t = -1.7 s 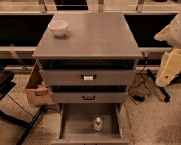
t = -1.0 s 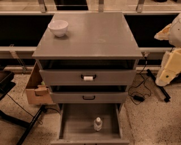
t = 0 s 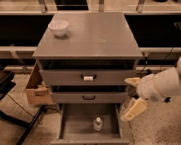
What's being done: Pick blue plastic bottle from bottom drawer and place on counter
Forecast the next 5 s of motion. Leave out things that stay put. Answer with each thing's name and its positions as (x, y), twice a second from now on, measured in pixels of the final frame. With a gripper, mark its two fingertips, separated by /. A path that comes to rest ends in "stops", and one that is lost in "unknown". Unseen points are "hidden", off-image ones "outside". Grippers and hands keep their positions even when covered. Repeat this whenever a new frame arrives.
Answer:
robot gripper: (122, 119)/(125, 80) (115, 118)/(120, 83) (108, 118)/(115, 86) (101, 123)/(110, 94) (99, 126)/(108, 98) (100, 129)/(108, 103) (100, 131)/(106, 106) (99, 132)/(105, 107) (101, 129)/(106, 106) (102, 128)/(107, 105) (101, 129)/(106, 106)

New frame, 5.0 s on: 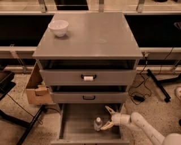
clear plastic water bottle: (98, 124) (98, 124) (98, 124) (98, 123) (99, 122) (102, 120) (104, 119) (108, 115) (116, 102) (119, 94) (128, 77)
robot gripper: (101, 129)/(106, 106) (100, 130)/(104, 108) (98, 131)/(103, 109) (97, 128)/(99, 115) (97, 126)/(100, 115) (99, 124)/(102, 113) (102, 123)/(104, 111) (107, 120)/(109, 106) (115, 106)/(118, 92) (117, 98)/(120, 85) (125, 79)/(130, 68)

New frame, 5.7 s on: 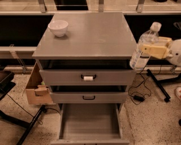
clear plastic water bottle: (145, 48) (147, 21) (141, 12) (128, 13) (116, 14) (114, 18) (111, 20) stops
robot gripper: (141, 48)/(147, 40) (143, 17)/(148, 12) (136, 5)/(140, 3) (124, 8)/(128, 5) (111, 10)/(116, 7) (109, 15)/(113, 11) (106, 18)/(111, 14) (106, 18)/(111, 14) (106, 19)/(111, 14) (105, 20)/(111, 14) (106, 18)/(113, 10)

